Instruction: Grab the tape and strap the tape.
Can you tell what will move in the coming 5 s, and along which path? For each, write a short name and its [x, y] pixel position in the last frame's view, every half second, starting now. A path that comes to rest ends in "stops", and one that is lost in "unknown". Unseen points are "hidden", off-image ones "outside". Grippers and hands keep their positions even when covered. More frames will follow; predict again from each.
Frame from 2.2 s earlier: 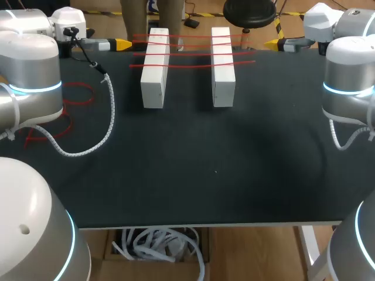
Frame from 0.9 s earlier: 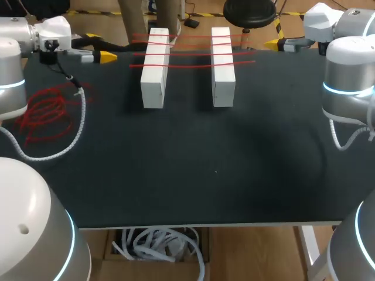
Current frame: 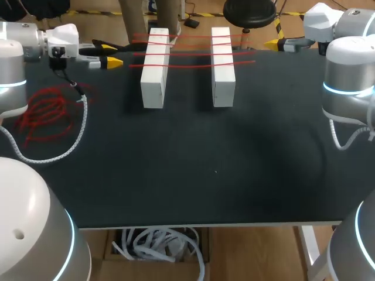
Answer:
thin red wire: [193, 66] [193, 66] [193, 66] [193, 66] [193, 66] [193, 66] [193, 66] [192, 67] [192, 67] [191, 61] [189, 47]
robot's left gripper: [116, 56] [121, 62] [127, 62] [130, 62] [131, 64] [130, 64] [128, 65] [129, 66] [129, 66] [128, 54] [126, 33]

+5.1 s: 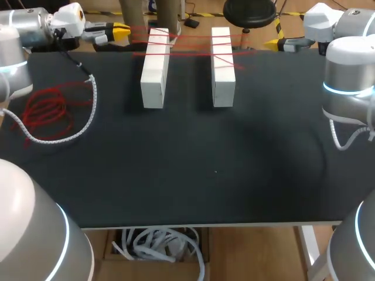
thin red wire: [189, 44] [193, 28] [198, 12] [206, 12] [215, 11] [231, 10] [237, 9] stops
robot's left gripper: [126, 29] [134, 18] [142, 10] [142, 11] [161, 6] outside [175, 3] [177, 2] stops

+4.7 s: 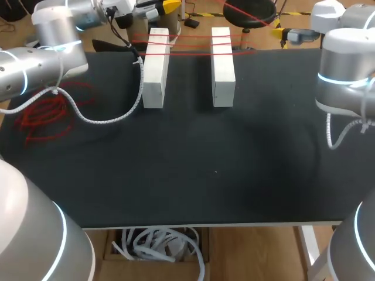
robot's right gripper: [293, 27] [280, 34] [277, 31] [276, 31] [275, 42] [279, 51] [272, 48] [272, 50] [287, 49] [297, 38] [299, 40]

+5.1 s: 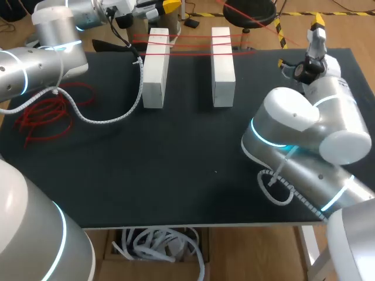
robot's right gripper: [299, 39] [298, 34] [295, 28] [293, 29] [294, 28] [293, 29] [289, 30] [290, 30] [292, 25] [291, 26] [289, 30]

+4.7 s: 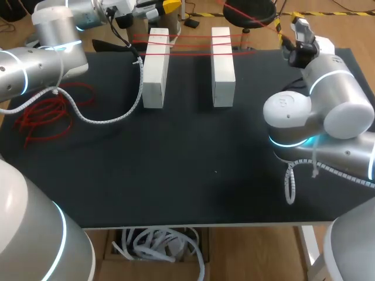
thin red wire: [237, 11] [237, 10] [238, 10] [238, 9] [238, 10] [237, 13] [238, 17] [236, 25] [234, 35] [235, 42] [237, 43]
robot's left gripper: [177, 1] [177, 1] [177, 1] [177, 1] [177, 1] outside outside outside outside outside outside

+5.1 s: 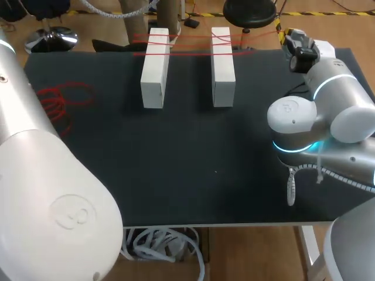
thin red wire: [237, 43] [241, 48] [243, 48] [244, 49] [244, 50] [244, 50] [245, 51] [245, 51] [246, 52] [249, 52] [251, 50]
robot's left gripper: outside outside outside outside [217, 1] stops
robot's right gripper: [288, 33] [288, 33] [288, 33] [288, 33] [288, 33] [288, 33] [288, 33] [290, 34] [284, 30] [291, 32] [296, 29]

